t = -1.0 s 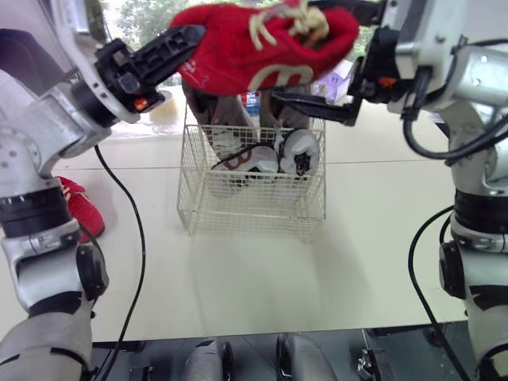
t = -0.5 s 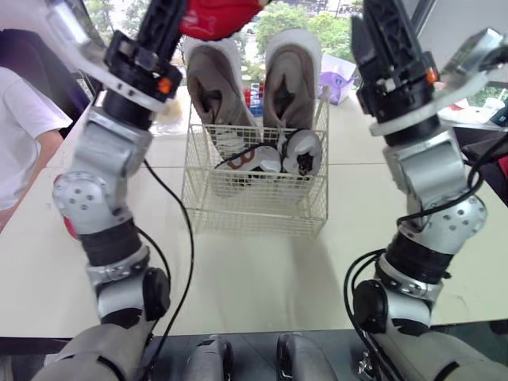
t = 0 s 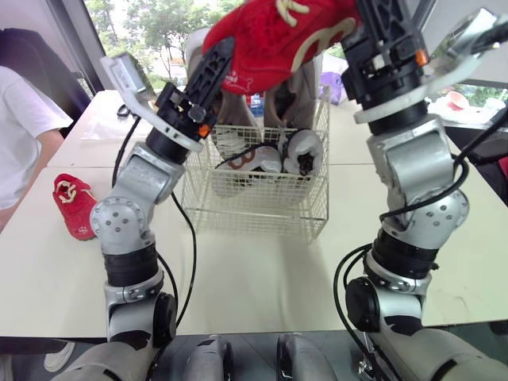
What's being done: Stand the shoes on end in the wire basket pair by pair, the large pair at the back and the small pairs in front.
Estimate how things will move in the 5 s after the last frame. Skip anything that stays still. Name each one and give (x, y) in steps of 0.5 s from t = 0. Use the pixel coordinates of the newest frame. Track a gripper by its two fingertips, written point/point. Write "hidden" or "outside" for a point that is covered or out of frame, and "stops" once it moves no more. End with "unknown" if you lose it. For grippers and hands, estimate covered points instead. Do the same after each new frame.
small red shoe: (284, 39) (308, 46) (324, 70) (309, 156) (298, 188) (301, 191) stops
small red shoe: (76, 209) (76, 209) (76, 209) (76, 209) (76, 209) (76, 209) (76, 209) (74, 208) (66, 200) (62, 178) (78, 179)
left gripper: (233, 37)/(223, 44) (227, 97)/(206, 97) (223, 152)/(194, 146) (232, 191)/(203, 182) (229, 191)/(201, 185) (186, 167)/(159, 166) (77, 136)/(67, 131) (46, 190)/(37, 183) (61, 197)/(53, 190) (54, 164)/(49, 160) (66, 173)/(60, 168)
right gripper: (361, 0)/(340, 12) (370, 0)/(357, 5) (368, 22)/(364, 19) (323, 133)/(324, 114) (298, 180)/(305, 146) (322, 151)/(328, 109) (318, 191)/(298, 134) (315, 227)/(293, 170) (314, 221)/(295, 166) (315, 205)/(300, 154) (305, 186)/(296, 140)

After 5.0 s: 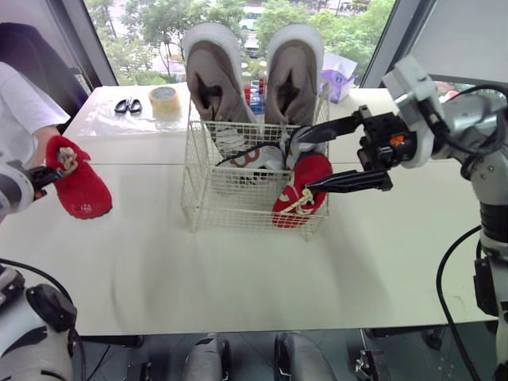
small red shoe: (78, 179) (88, 211) (90, 217) (86, 218) (99, 129) (173, 103) (217, 135) (218, 151) (214, 162) (209, 173) (208, 182)
left gripper: (66, 173)/(60, 168) (76, 196)/(69, 191) (78, 203)/(67, 195) (80, 205)/(69, 200) (91, 126)/(81, 119) (160, 107)/(150, 98) (204, 140)/(194, 133) (207, 155)/(196, 148) (205, 165)/(195, 154) (200, 178)/(189, 169) (191, 198)/(172, 190)
right gripper: (305, 186)/(296, 140) (305, 186)/(297, 140) (311, 184)/(304, 135) (317, 180)/(312, 131) (320, 168)/(315, 121) (323, 156)/(319, 114) (328, 178)/(328, 141) (338, 216)/(341, 184) (357, 231)/(363, 206) (355, 233)/(362, 210) (354, 237)/(360, 214)

